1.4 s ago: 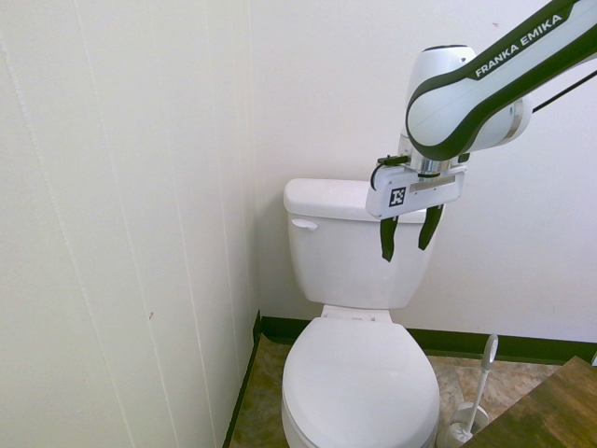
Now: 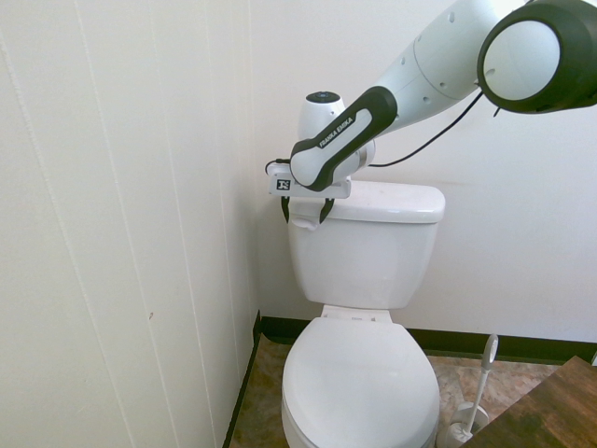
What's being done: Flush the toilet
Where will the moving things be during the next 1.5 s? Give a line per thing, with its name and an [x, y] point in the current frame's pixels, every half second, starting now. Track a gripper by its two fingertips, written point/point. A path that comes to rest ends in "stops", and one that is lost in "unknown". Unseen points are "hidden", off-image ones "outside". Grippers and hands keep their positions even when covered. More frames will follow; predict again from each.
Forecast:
robot gripper: [287, 223]/[320, 223] [288, 220]/[309, 222] [293, 222]/[303, 223] [299, 225]/[301, 225]

